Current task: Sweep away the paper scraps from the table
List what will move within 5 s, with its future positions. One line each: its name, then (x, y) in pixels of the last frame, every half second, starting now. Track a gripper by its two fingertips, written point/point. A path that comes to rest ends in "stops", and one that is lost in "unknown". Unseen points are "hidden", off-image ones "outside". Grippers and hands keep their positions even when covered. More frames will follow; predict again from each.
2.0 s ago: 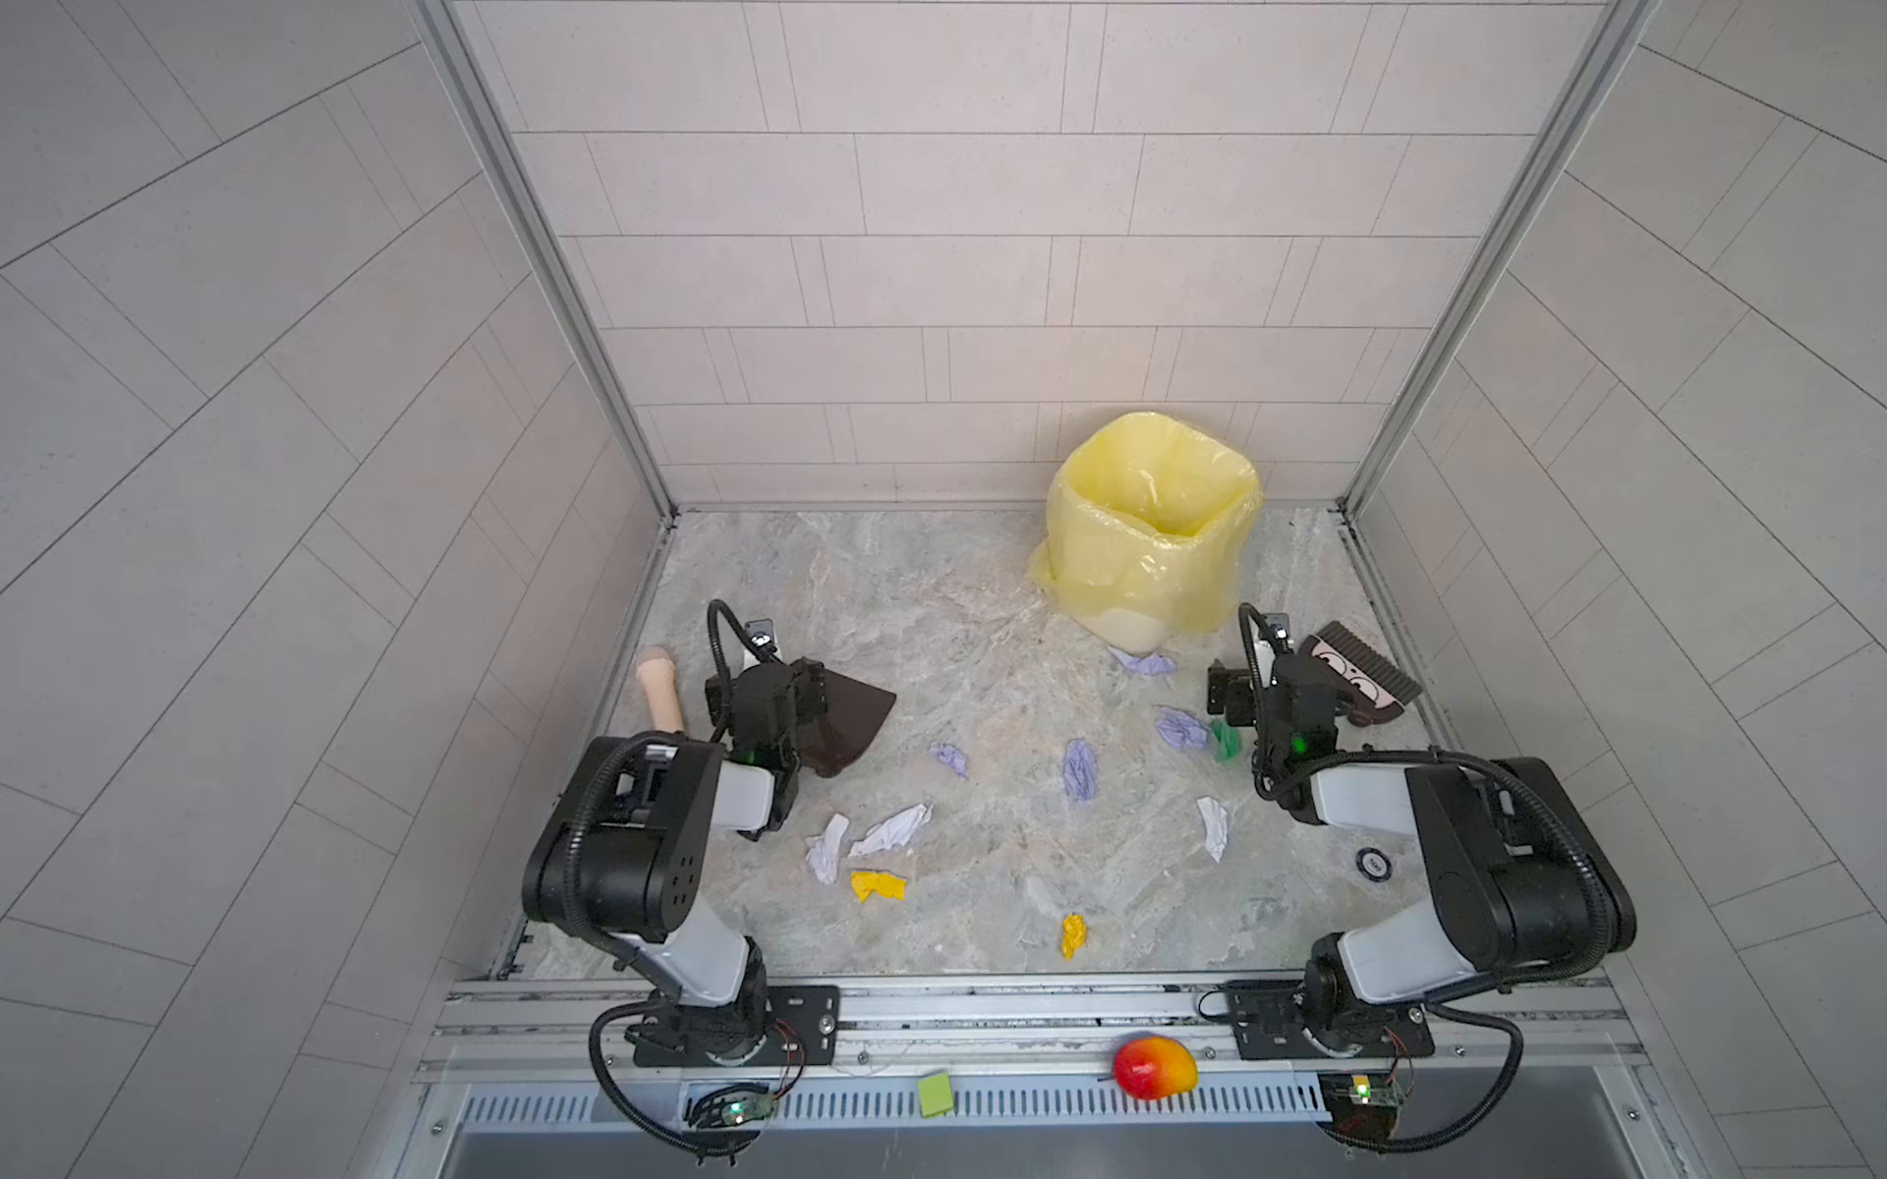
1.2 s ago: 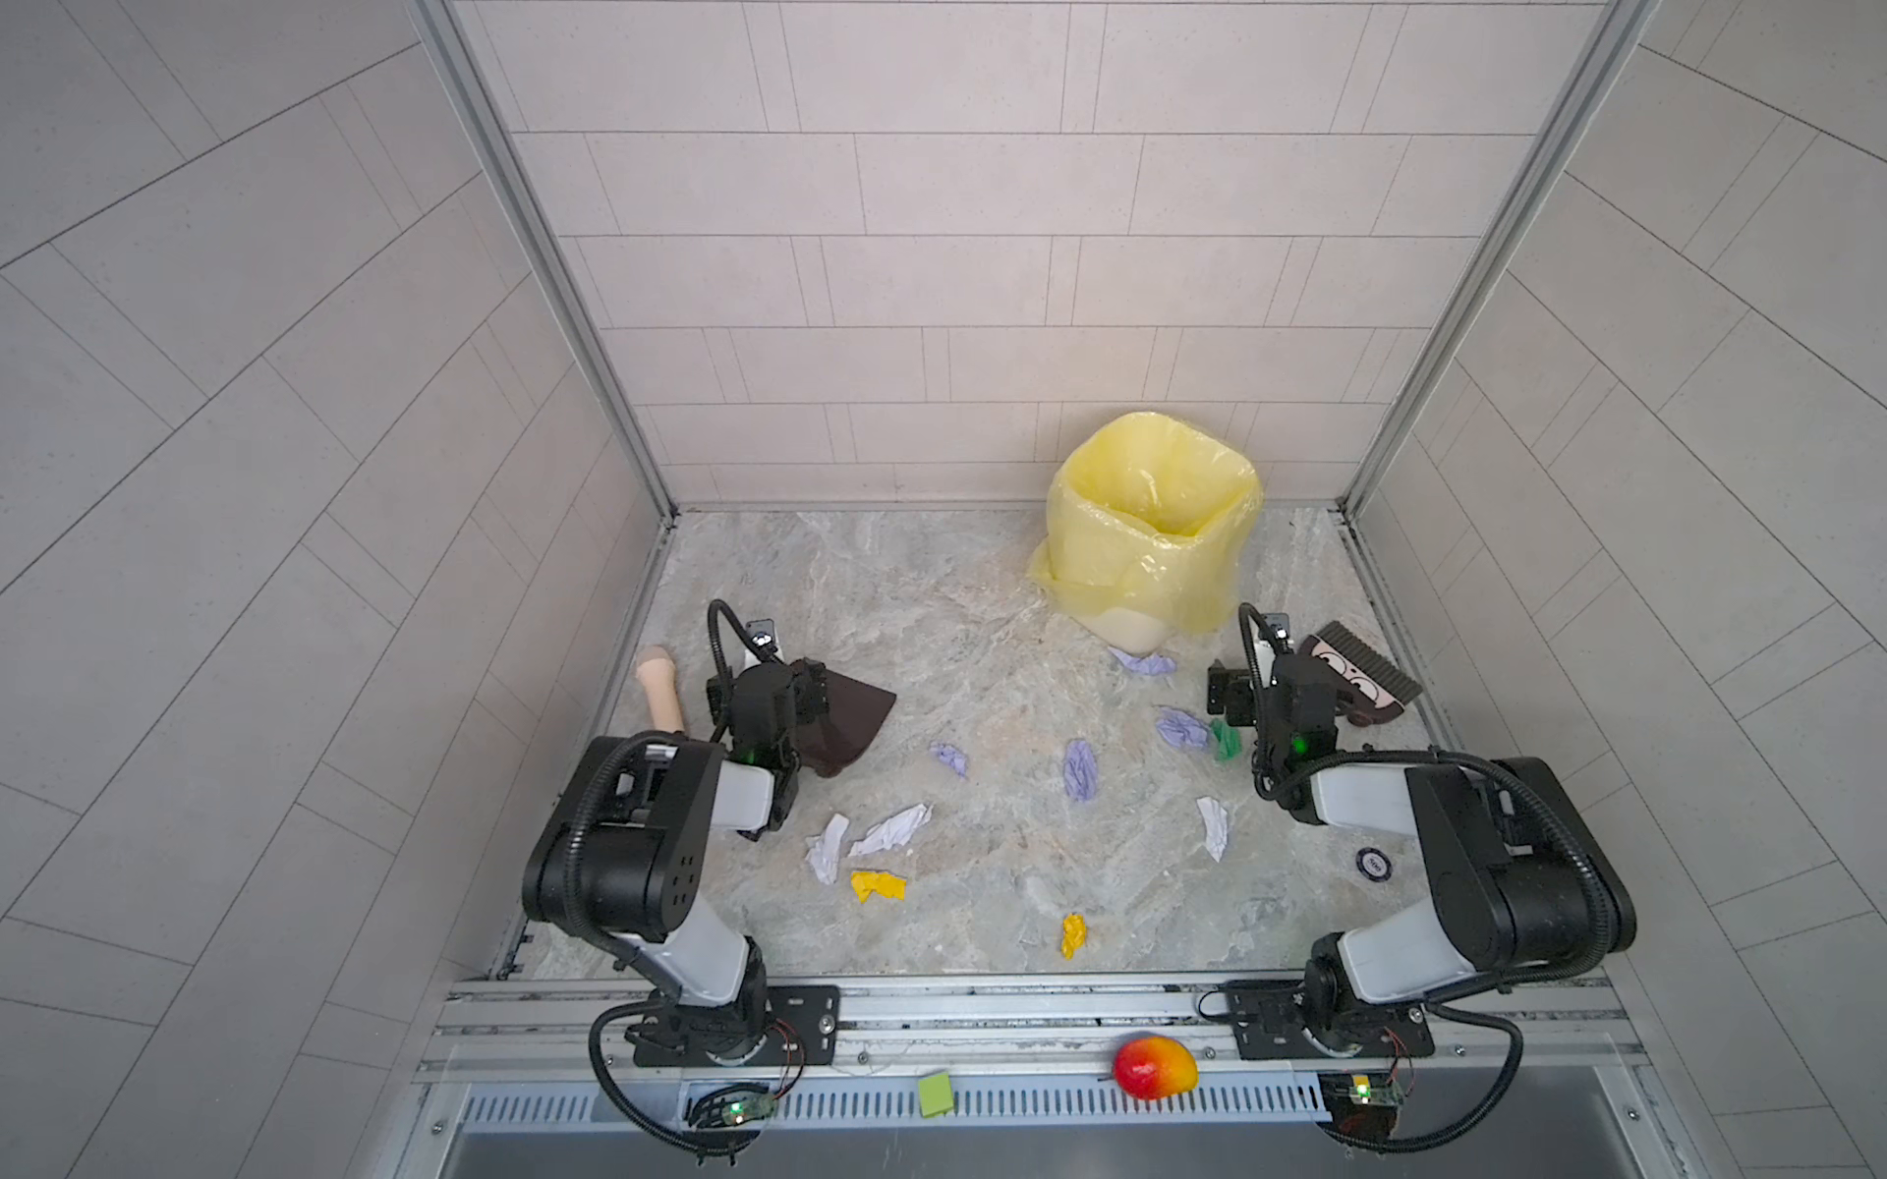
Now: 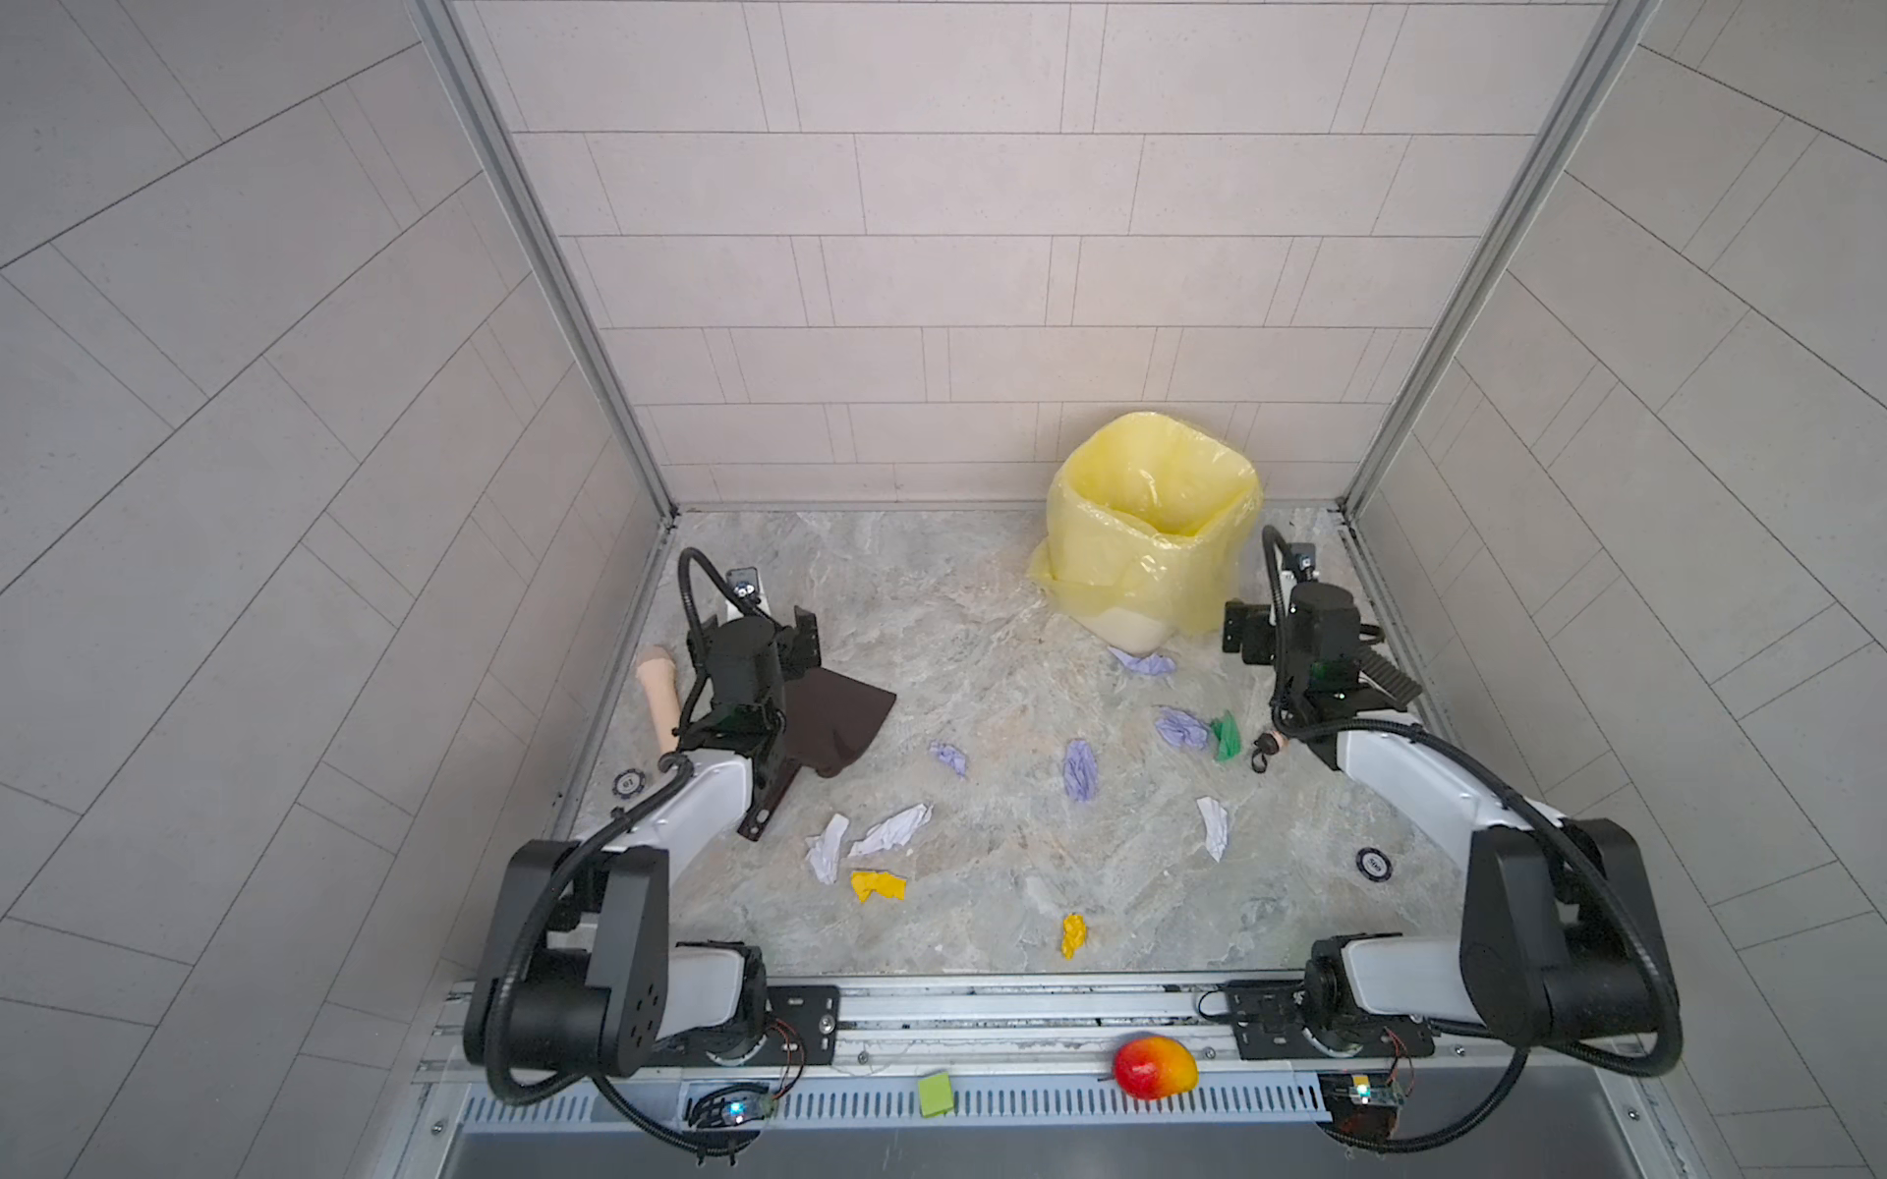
bin with yellow bag: (1147, 531) (1147, 531) (1147, 531) (1090, 516) (1040, 519) (1034, 520) (1027, 521) (995, 522) (897, 524) (882, 513) (890, 507)
left gripper: (722, 654)/(808, 648) (749, 628)/(837, 629) (766, 628)/(852, 631) (781, 590)/(865, 591) (846, 526)/(921, 526) (910, 496)/(966, 496) (932, 497)/(963, 497) (925, 503)/(938, 503) (845, 516)/(857, 516) stops
right gripper: (1235, 640)/(1321, 643) (1247, 517)/(1336, 522) (1212, 495)/(1274, 507) (1151, 495)/(1179, 503) (1090, 488)/(1106, 494) (1097, 488)/(1114, 497) (1113, 496)/(1129, 510) (1127, 498)/(1141, 519) stops

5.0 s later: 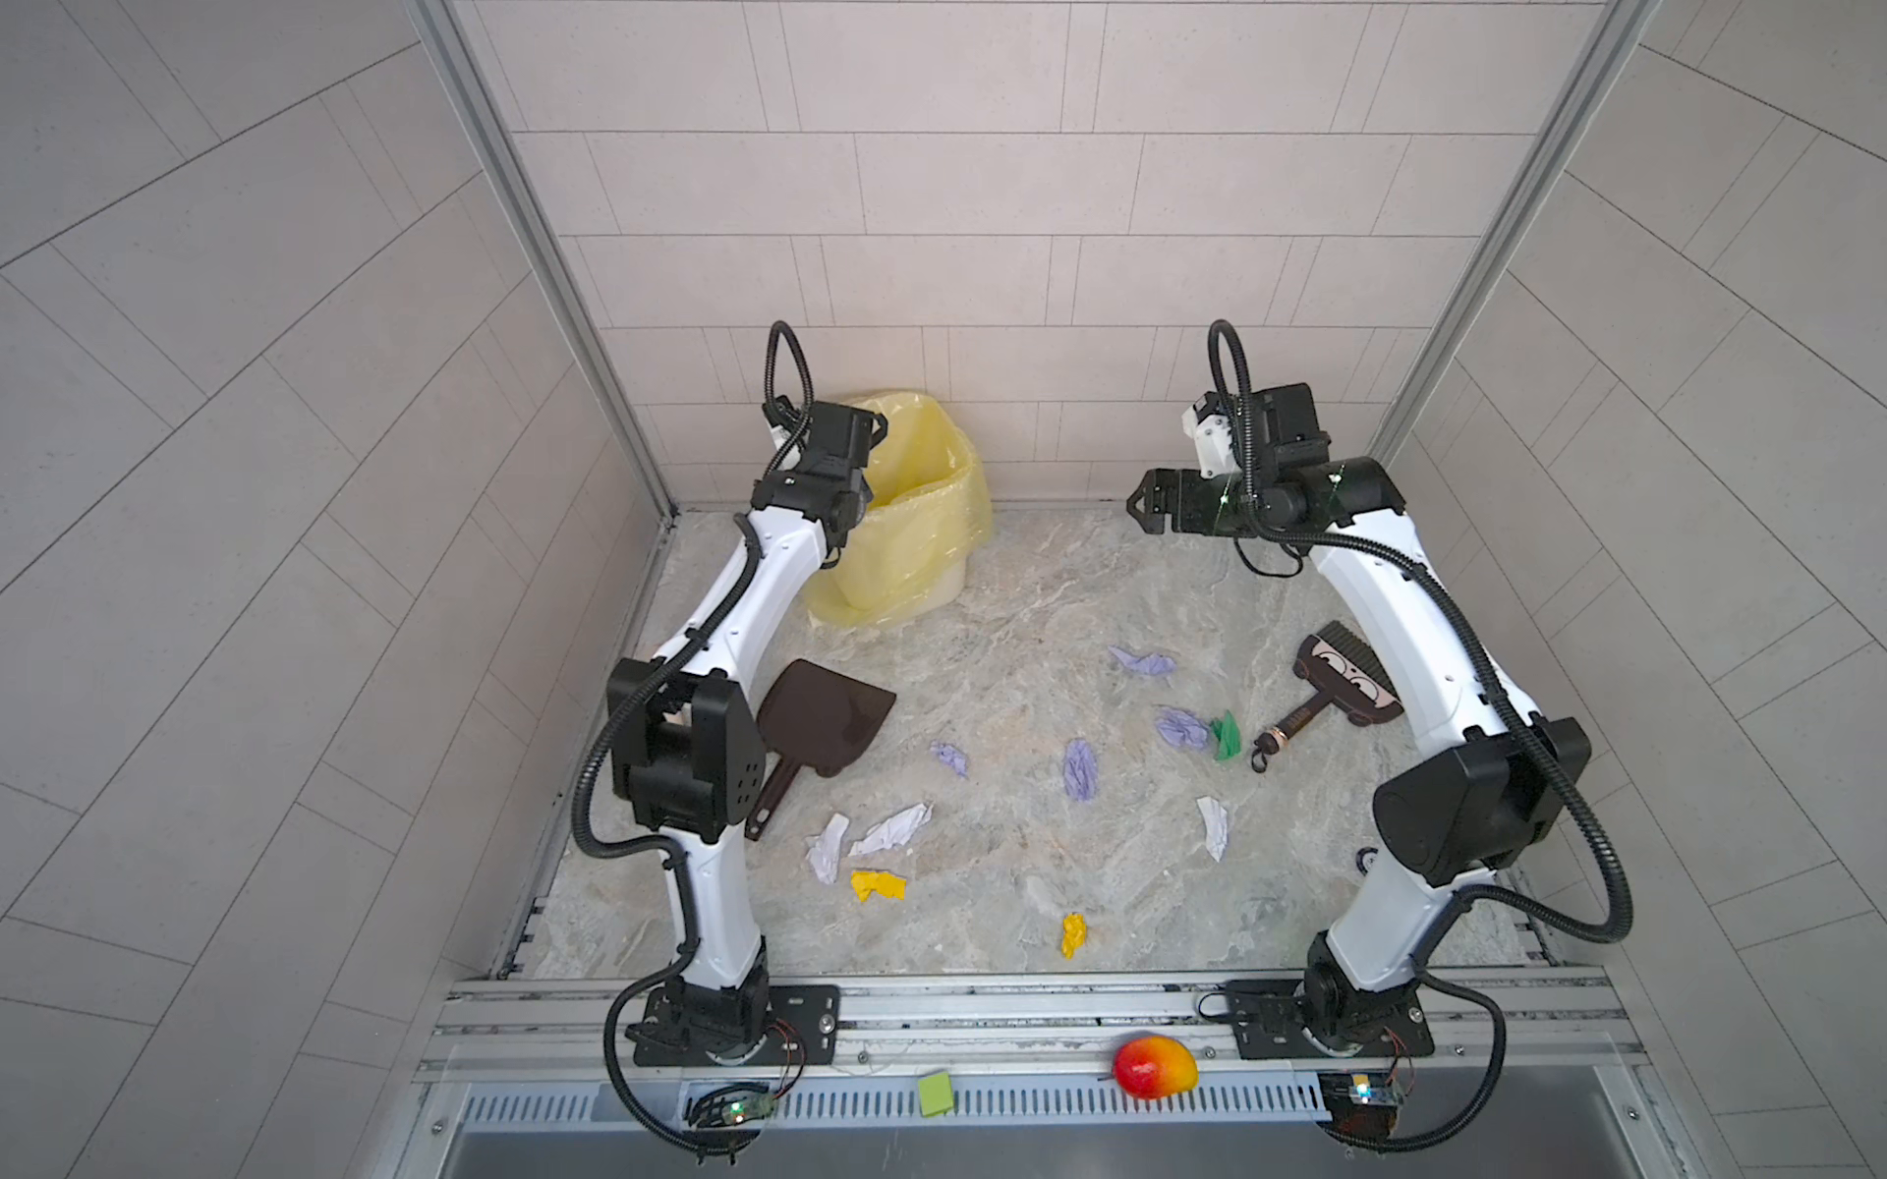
brown hand brush: (1341, 684) (1341, 684) (1341, 684) (1341, 684) (1341, 683) (1339, 682) (1326, 644) (1246, 592) (1112, 590) (1064, 591) (1062, 585)
left gripper: (834, 507)/(855, 507) (825, 536)/(894, 541) (850, 599)/(929, 604) (885, 671)/(962, 674) (905, 713)/(982, 715) (905, 711)/(982, 712) (932, 686)/(999, 694) (1000, 634)/(1042, 661) (1051, 588)/(1073, 616) (1058, 581)/(1071, 603) (1056, 581)/(1063, 597)
right gripper: (1129, 501)/(1144, 525) (1237, 599)/(1281, 625) (1267, 647)/(1312, 675) (1277, 683)/(1316, 712) (1286, 707)/(1317, 732) (1294, 714)/(1313, 727) (1294, 691)/(1309, 697) (1236, 666)/(1253, 664) (1146, 677)/(1161, 671) (1104, 683)/(1120, 678) (1096, 681)/(1115, 675)

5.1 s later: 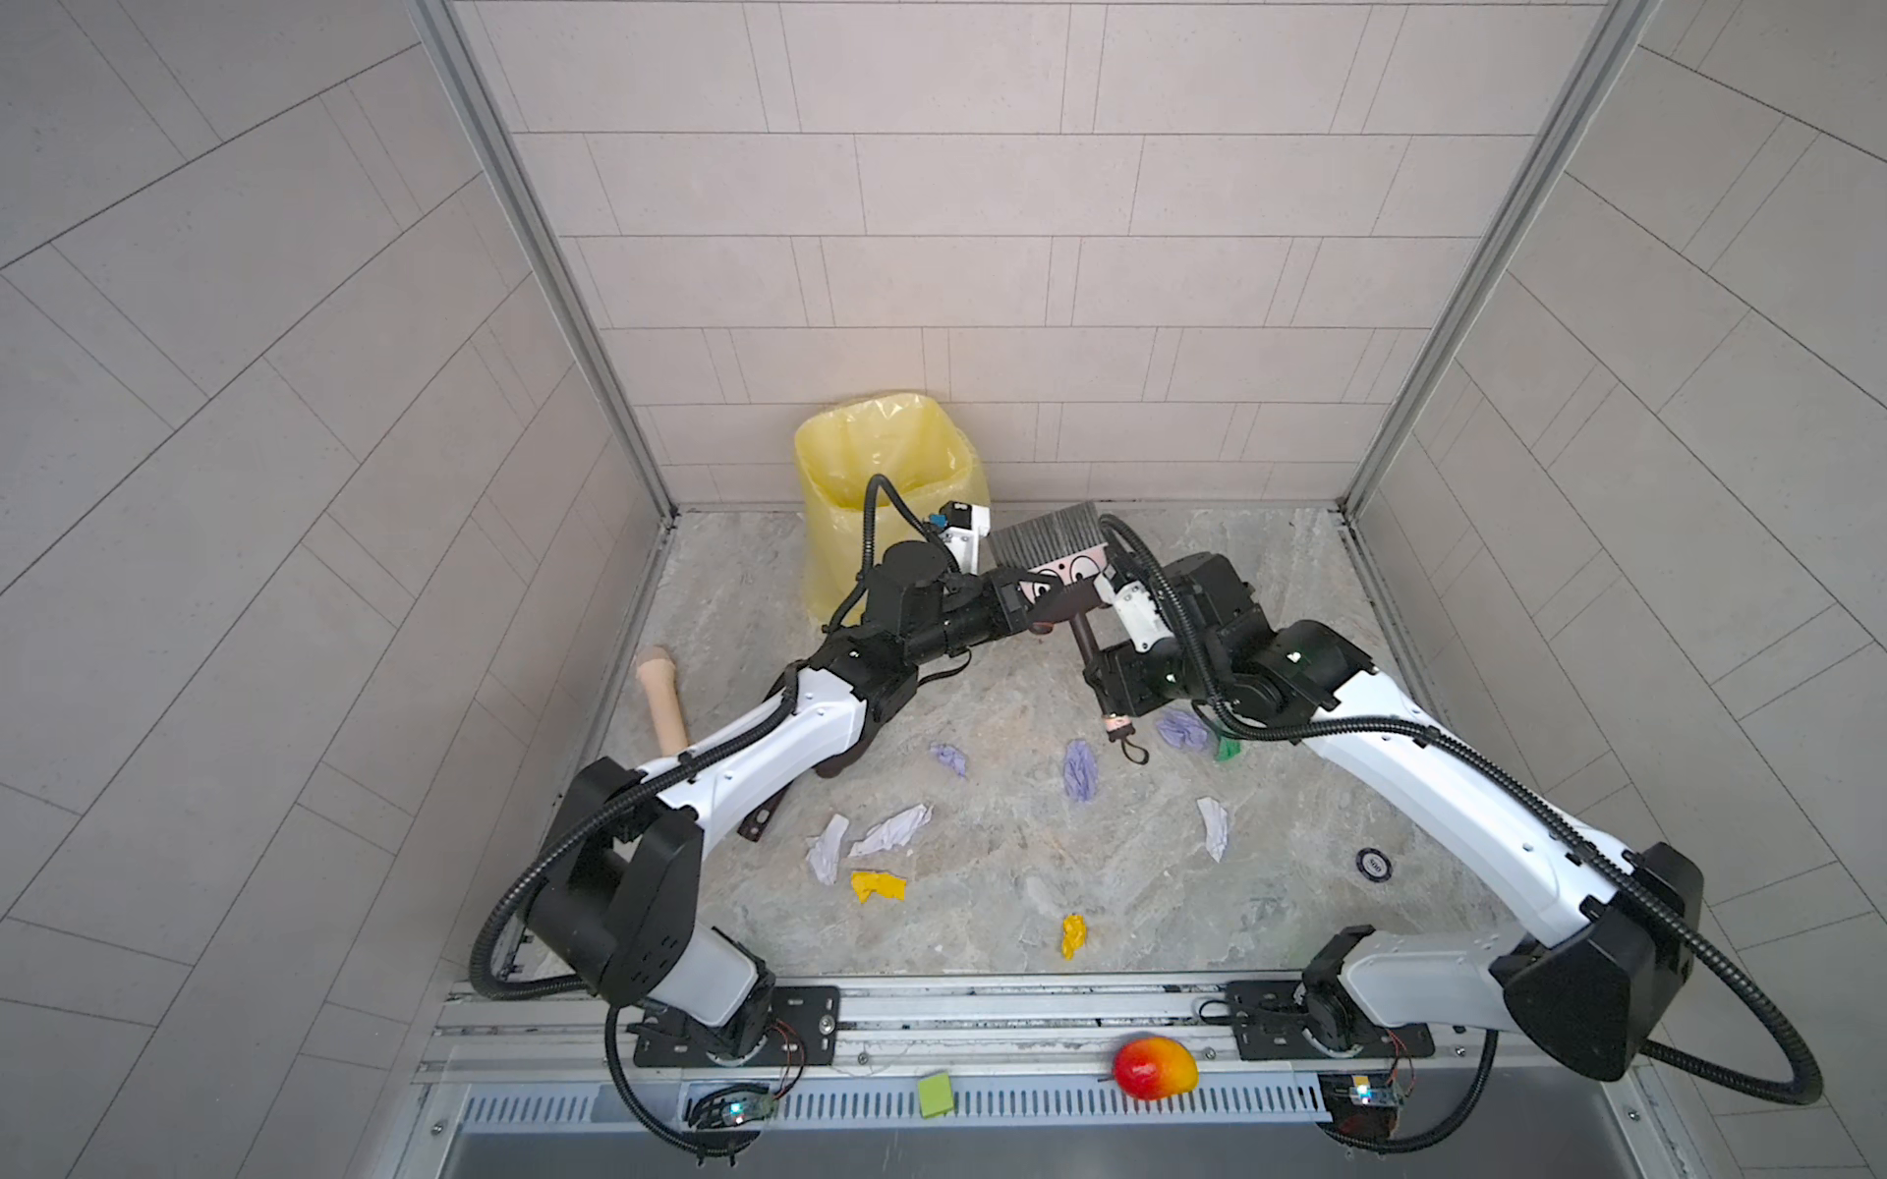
brown hand brush: (1061, 584) (990, 527) (983, 499) (991, 478) (997, 466) (999, 466) (1001, 467) (1007, 478) (1022, 492) (1042, 496) (1068, 510)
left gripper: (1056, 581)/(1061, 595) (977, 539)/(988, 551) (968, 514)/(980, 526) (977, 493)/(989, 505) (982, 480)/(994, 492) (984, 480)/(996, 492) (985, 482)/(997, 493) (986, 492)/(999, 505) (972, 512)/(999, 522) (935, 539)/(981, 540) (883, 594)/(934, 595)
right gripper: (1094, 681)/(1114, 675) (1109, 615)/(1139, 653) (1112, 576)/(1141, 622) (1112, 544)/(1137, 589) (1110, 525)/(1128, 563) (1107, 527)/(1110, 548) (1106, 528)/(1100, 539) (1106, 531)/(1100, 543) (1113, 535)/(1107, 547) (1128, 535)/(1122, 547) (1151, 545)/(1145, 558)

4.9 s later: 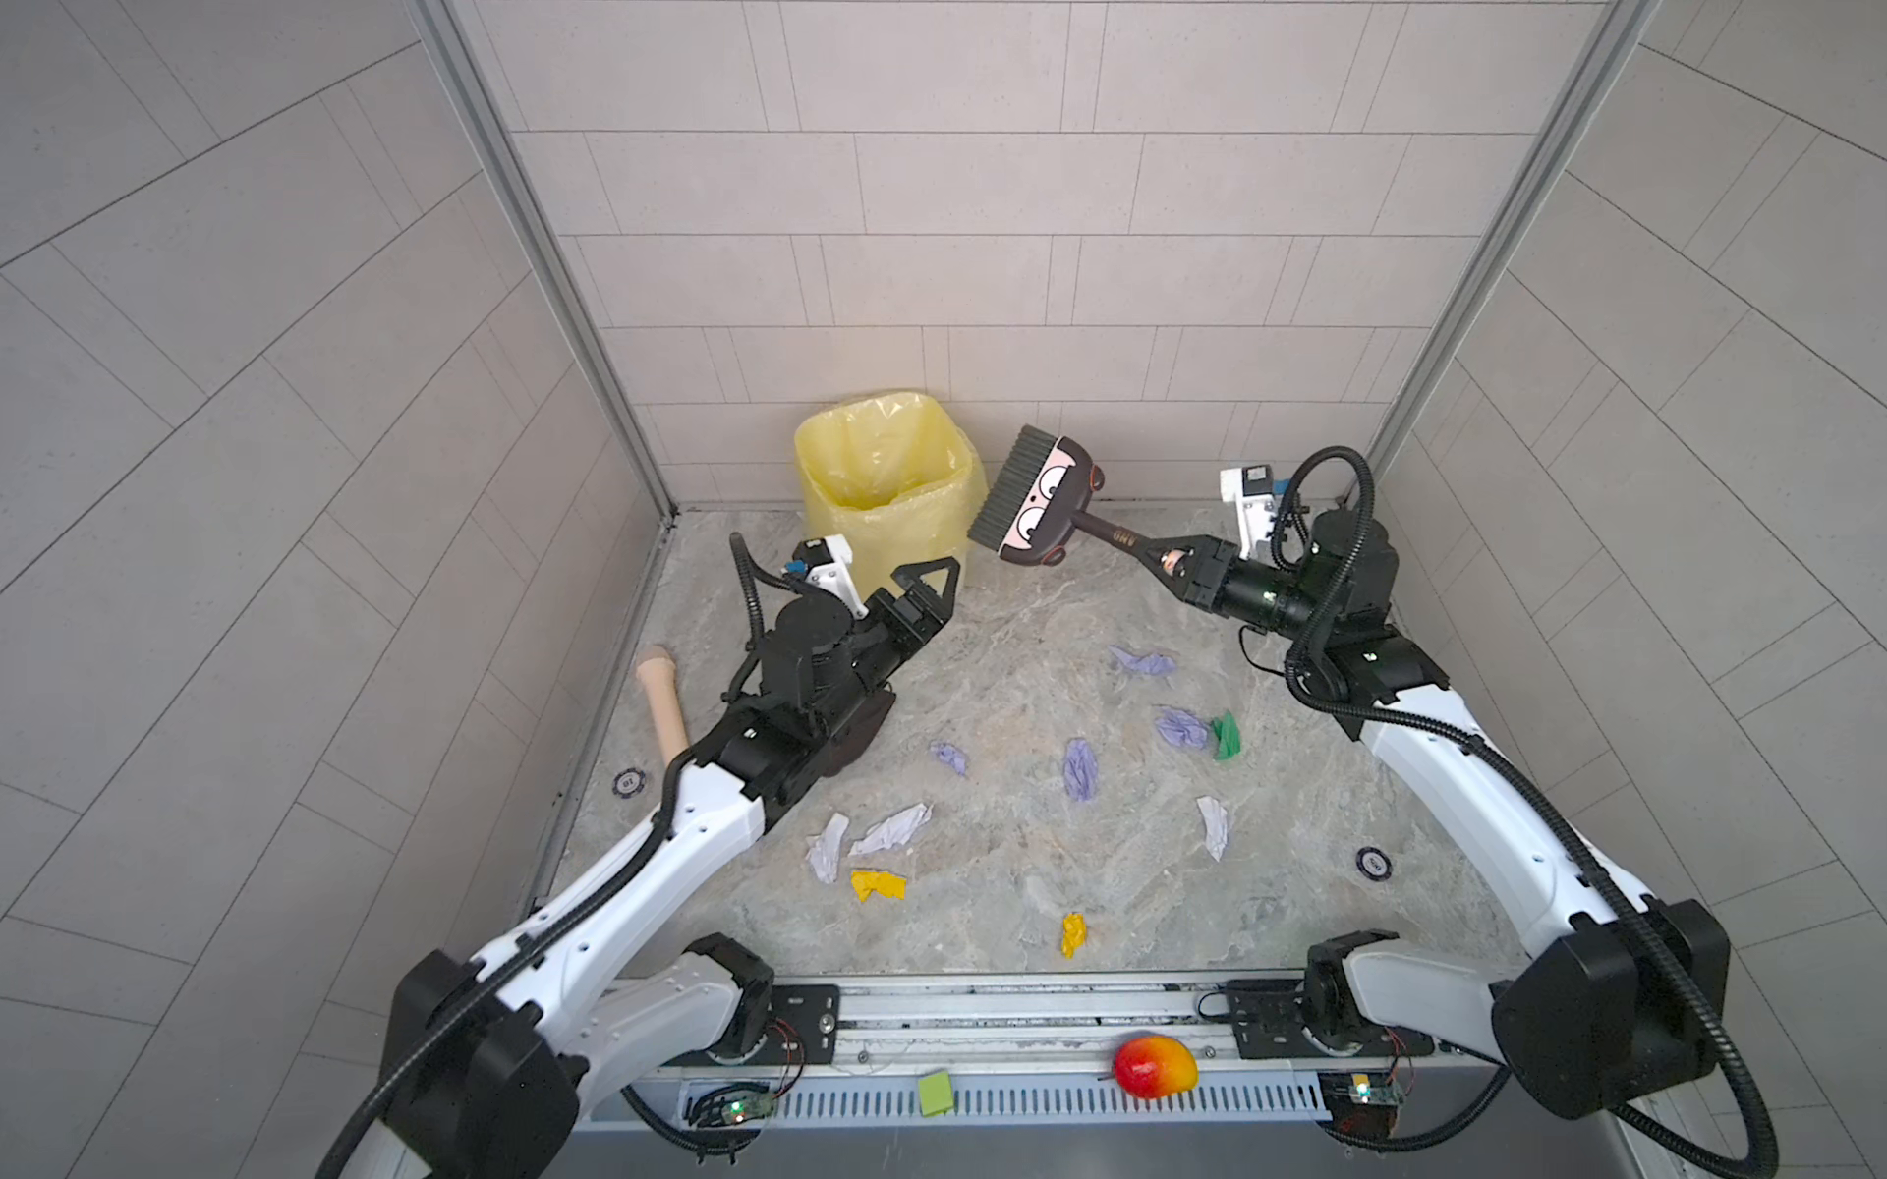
brown hand brush: (1056, 504) (1117, 533) (1121, 575) stops
left gripper: (905, 569)/(955, 566) (796, 696)/(849, 710) (758, 758)/(820, 772) (749, 766)/(811, 784) (756, 780)/(811, 791) (777, 789)/(825, 795) (796, 796)/(836, 802) (800, 800)/(834, 805) (818, 805)/(846, 808) stops
right gripper: (1138, 539)/(1132, 551) (1203, 569)/(1197, 584) (1200, 604)/(1194, 619) stops

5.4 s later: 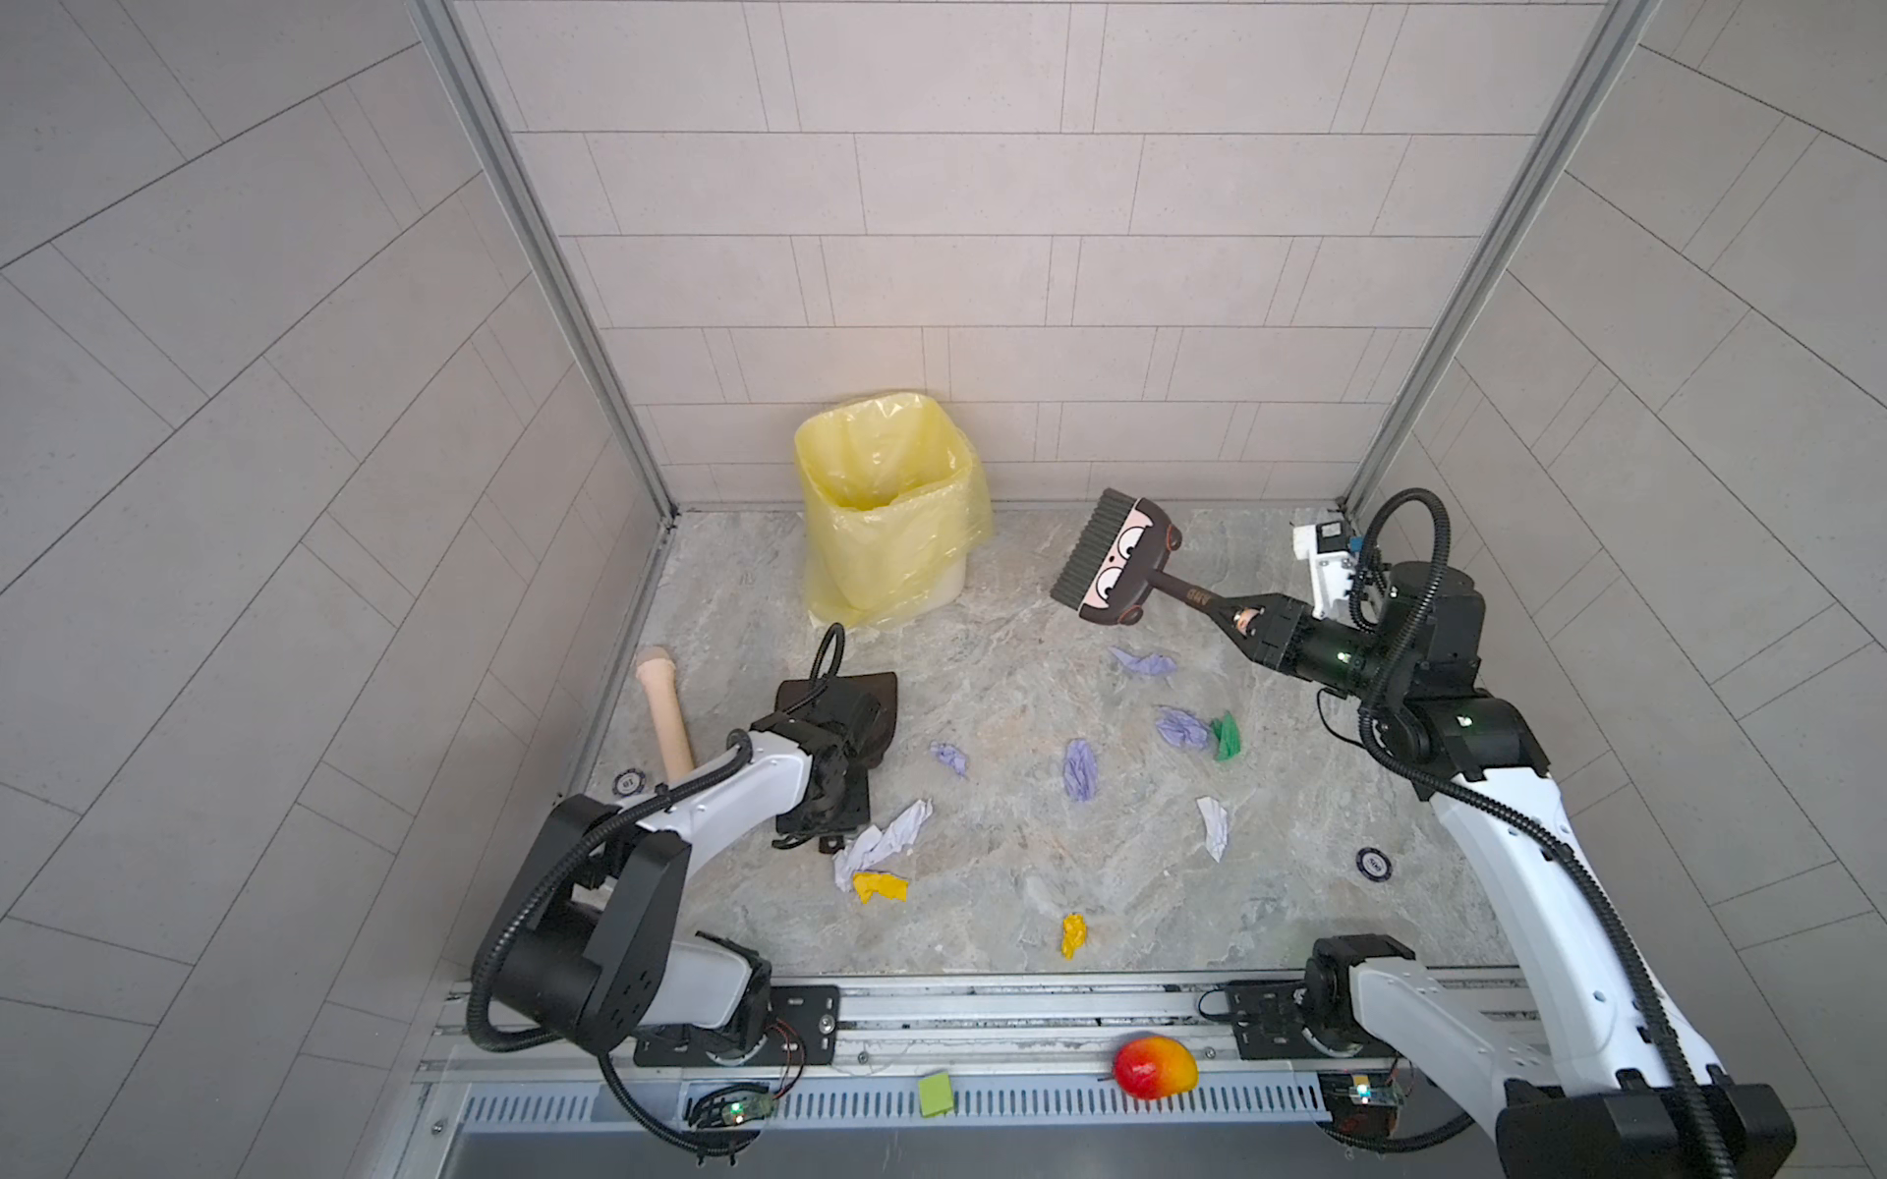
brown hand brush: (1132, 566) (1133, 567) (1139, 589) (1146, 610) (1147, 643) (1147, 677) (1143, 698) (1135, 703) (1128, 702) (1118, 709) (1112, 718)
dark brown dustpan: (837, 734) (831, 730) (861, 718) (892, 706) (944, 759) (999, 821) (1030, 855) stops
left gripper: (823, 808)/(840, 808) (818, 807)/(836, 807) (840, 799)/(857, 802) (861, 791)/(879, 797) (894, 822)/(907, 831) (928, 859)/(937, 871) (948, 878)/(954, 892) stops
right gripper: (1209, 598)/(1203, 613) (1209, 599)/(1203, 614) (1215, 613)/(1210, 627) (1220, 626)/(1217, 641) (1207, 642)/(1207, 655) (1191, 658)/(1195, 670) (1176, 666)/(1182, 677) (1161, 666)/(1169, 676) (1146, 662)/(1155, 671) (1129, 668)/(1140, 677) (1128, 676)/(1139, 685)

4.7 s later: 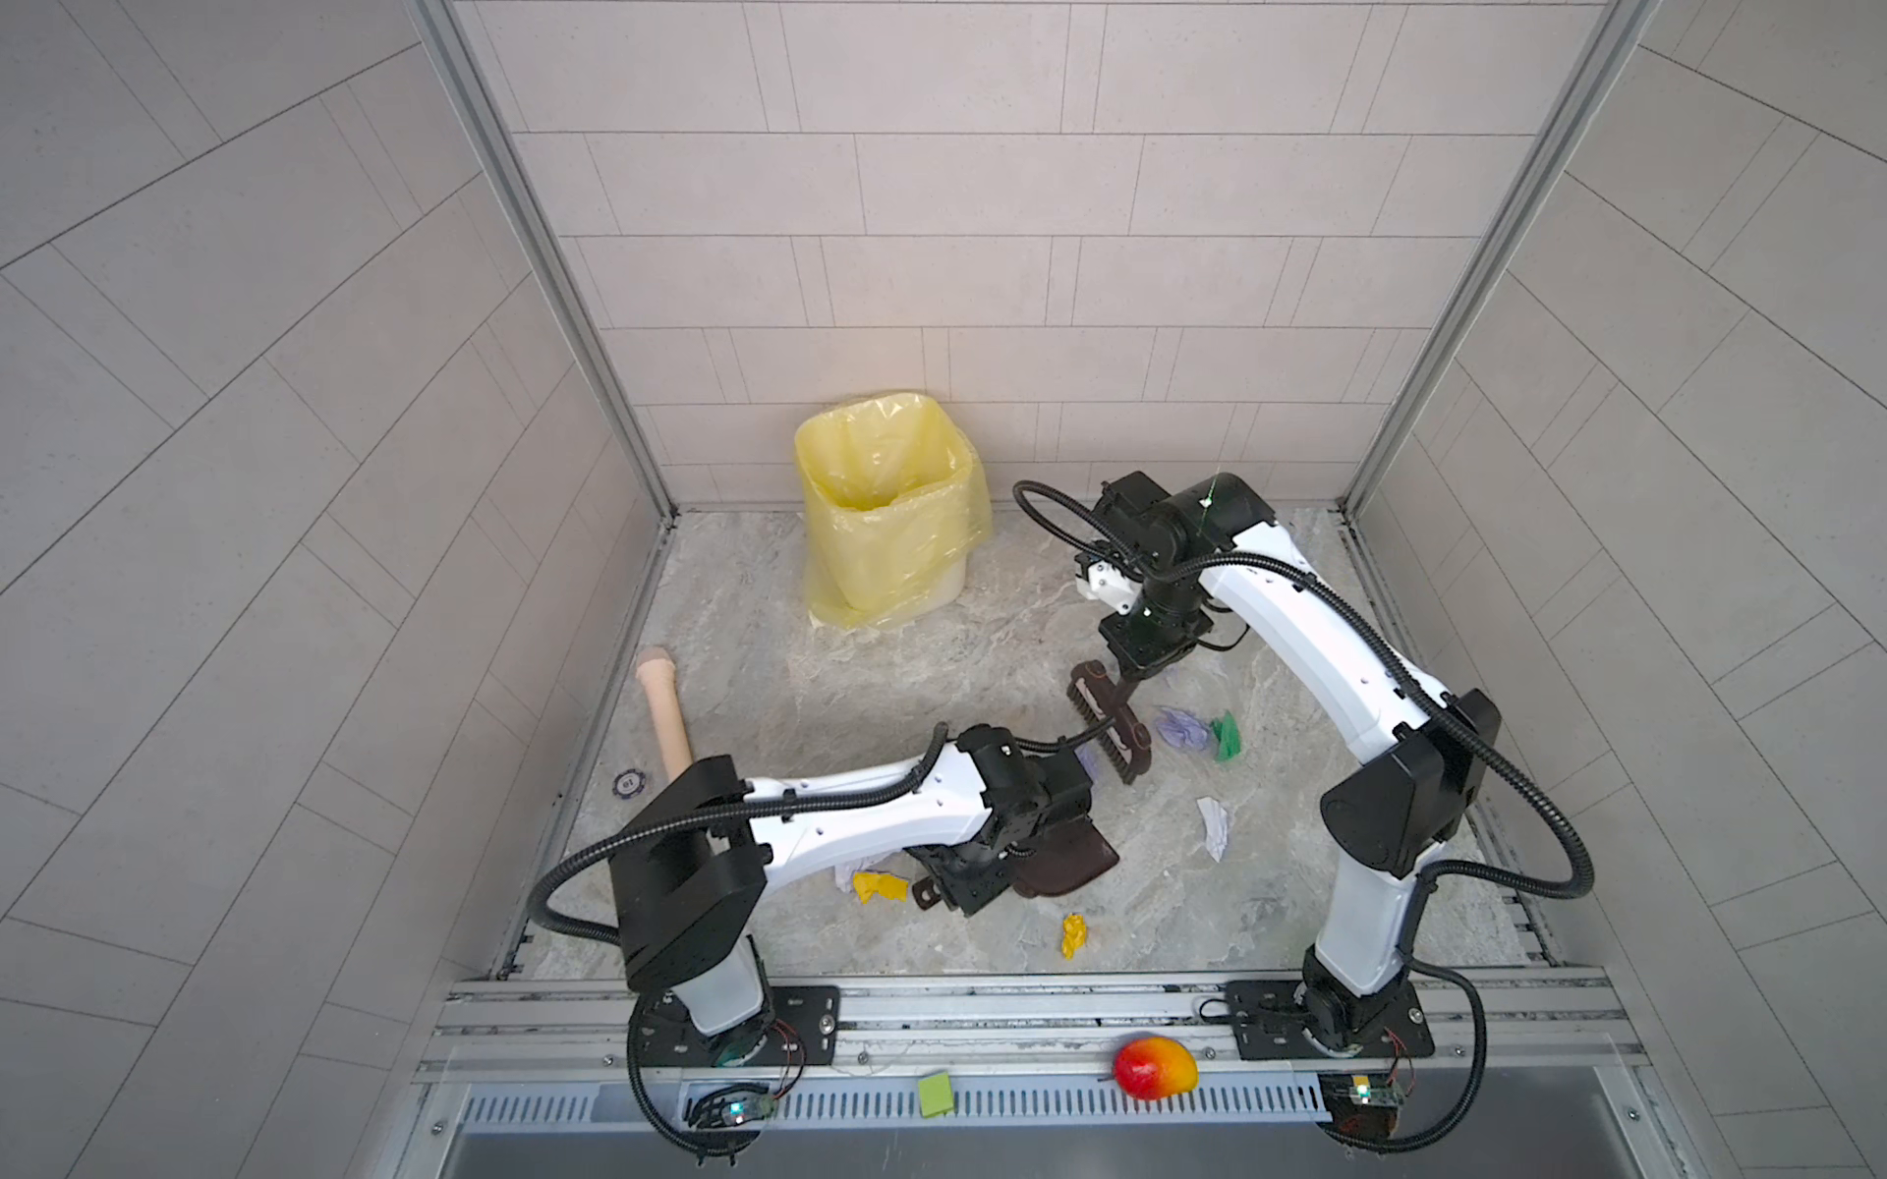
brown hand brush: (1114, 713) (1111, 720) (1108, 726) (1109, 718) (1119, 684) (1132, 674) (1161, 646) (1181, 631) (1176, 640) (1168, 646) (1162, 654)
dark brown dustpan: (1038, 855) (1039, 846) (1040, 838) (1043, 815) (1047, 757) (1037, 732) (1007, 689) (959, 621) (883, 562) (805, 542) (790, 516)
purple paper scrap: (1079, 769) hidden hidden hidden (1062, 722) (1053, 719) (1023, 684) (972, 618) (905, 571) (831, 539) (820, 516)
left gripper: (958, 875)/(964, 890) (958, 870)/(965, 885) (958, 865)/(966, 880) (963, 850)/(973, 864) (979, 815)/(991, 826) (975, 801)/(988, 811) (955, 766)/(970, 774) (918, 705)/(933, 711) (850, 641)/(864, 644) (775, 610)/(790, 613) (764, 581)/(778, 584)
right gripper: (1123, 672)/(1135, 681) (1130, 677)/(1140, 687) (1136, 683)/(1146, 693) (1151, 678)/(1159, 690) (1179, 656)/(1185, 668) (1194, 653)/(1198, 664) (1221, 632)/(1224, 645) (1238, 621)/(1238, 636) (1234, 626)/(1234, 641) (1227, 631)/(1227, 646) (1224, 640)/(1224, 654)

